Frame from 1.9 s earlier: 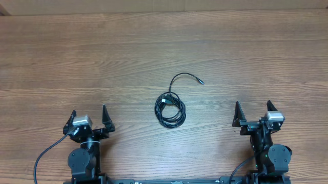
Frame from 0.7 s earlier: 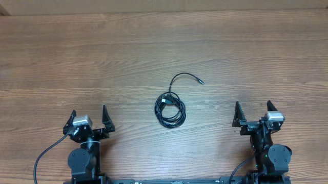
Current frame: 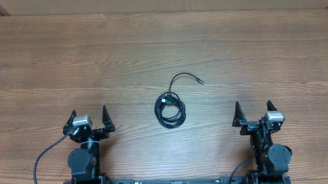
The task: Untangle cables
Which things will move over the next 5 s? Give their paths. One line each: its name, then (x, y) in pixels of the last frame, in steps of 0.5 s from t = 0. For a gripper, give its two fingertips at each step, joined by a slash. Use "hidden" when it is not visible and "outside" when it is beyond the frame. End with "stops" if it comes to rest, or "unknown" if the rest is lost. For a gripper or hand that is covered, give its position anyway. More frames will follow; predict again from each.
robot's left gripper: (76, 111)/(103, 105) (76, 111)/(103, 105) (76, 111)/(103, 105) (76, 111)/(103, 105) (76, 110)/(103, 105) (76, 111)/(103, 105) (71, 110)/(99, 104) (75, 106)/(104, 102) (66, 109)/(99, 107) (83, 83)/(115, 89) (103, 86)/(130, 102)
robot's right gripper: (239, 103)/(267, 101) (239, 103)/(267, 101) (239, 103)/(267, 101) (239, 103)/(267, 101) (239, 103)/(267, 101) (239, 102)/(268, 101) (246, 97)/(277, 96) (255, 102)/(290, 100) (265, 115)/(304, 113) (269, 131)/(311, 125) (261, 144)/(300, 133)

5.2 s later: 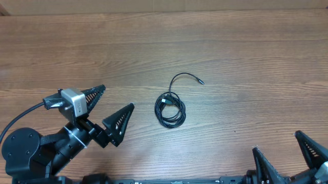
robot's left gripper: (105, 87)/(132, 104) (105, 86)/(132, 103) (106, 95)/(131, 106) (104, 102)/(127, 103) (108, 100)/(131, 101) (118, 108)/(141, 114) (130, 106)/(153, 113) (134, 105)/(158, 111) (134, 104)/(158, 111) (134, 102)/(159, 109) (134, 101)/(159, 108)
robot's right gripper: (256, 147)/(295, 131) (261, 137)/(295, 125) (245, 99)/(273, 100) (239, 96)/(267, 100) (212, 99)/(235, 97) (190, 94)/(212, 92) (188, 94)/(209, 94) (175, 103)/(193, 98) (174, 99)/(190, 95) (174, 104)/(190, 99) (180, 103)/(180, 103)

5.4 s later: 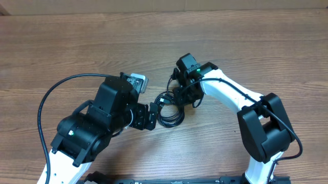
tangled black cable bundle: (170, 106) (177, 90) (173, 85) (174, 97) (174, 97) (174, 97) (174, 97) (174, 97) (174, 97) (174, 97) (177, 88)
robot's left gripper: (134, 101)/(160, 108) (134, 101)/(160, 108) (132, 100)/(158, 107) (130, 100)/(157, 106) (130, 100)/(157, 106) (130, 99)/(157, 104) (130, 96)/(158, 102) (130, 95)/(159, 101) (130, 92)/(159, 98) (129, 93)/(159, 99) (128, 94)/(157, 100)
robot's right gripper: (179, 102)/(179, 102) (173, 80)/(173, 80) (174, 62)/(174, 62) (177, 47)/(177, 47) (178, 62)/(201, 54) (183, 68)/(205, 63) (180, 87)/(199, 82) (176, 101)/(192, 94) (177, 98)/(184, 94) (179, 91)/(179, 91) (176, 79)/(176, 79)

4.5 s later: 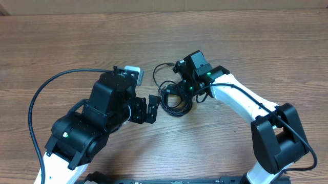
tangled black cable bundle: (174, 97) (177, 88) (177, 76) (178, 66) (180, 67) (173, 69) (165, 71) (162, 74) (161, 77) (160, 78) (158, 78)
robot's left gripper: (129, 93)/(159, 99) (128, 94)/(157, 100) (126, 94)/(156, 100) (127, 94)/(157, 99) (132, 87)/(159, 77) (138, 82)/(158, 67) (140, 82)/(158, 67) (145, 74)/(149, 70) (148, 72)/(148, 72) (145, 73)/(145, 73) (138, 74)/(138, 74)
robot's right gripper: (179, 91)/(179, 91) (176, 79)/(176, 79) (175, 59)/(175, 59) (178, 44)/(178, 44) (183, 44)/(183, 44) (173, 47)/(173, 47) (163, 46)/(163, 46) (155, 53)/(155, 53) (161, 51)/(161, 51) (188, 45)/(188, 45) (205, 43)/(205, 43)

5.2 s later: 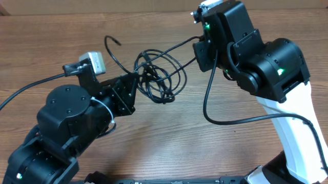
tangled black cable bundle: (157, 75) (141, 77) (134, 73) (133, 63) (135, 54) (142, 45) (141, 51) (144, 57) (158, 51) (167, 49) (201, 50)
robot's left gripper: (134, 75)/(134, 75) (124, 75)/(125, 75) (124, 65)/(124, 65) (118, 57)/(118, 57) (121, 52)/(121, 52) (131, 44)/(131, 44) (124, 44)/(124, 44) (121, 52)/(121, 52) (127, 57)/(127, 57) (127, 60)/(128, 59) (123, 63)/(154, 56)
robot's right gripper: (204, 44)/(213, 40) (179, 56)/(208, 44) (164, 70)/(187, 56) (158, 76)/(176, 58) (155, 80)/(167, 61) (147, 79)/(155, 65) (147, 71)/(147, 71) (158, 61)/(158, 60) (187, 38)/(187, 38) (210, 32)/(210, 32) (209, 35)/(209, 35)

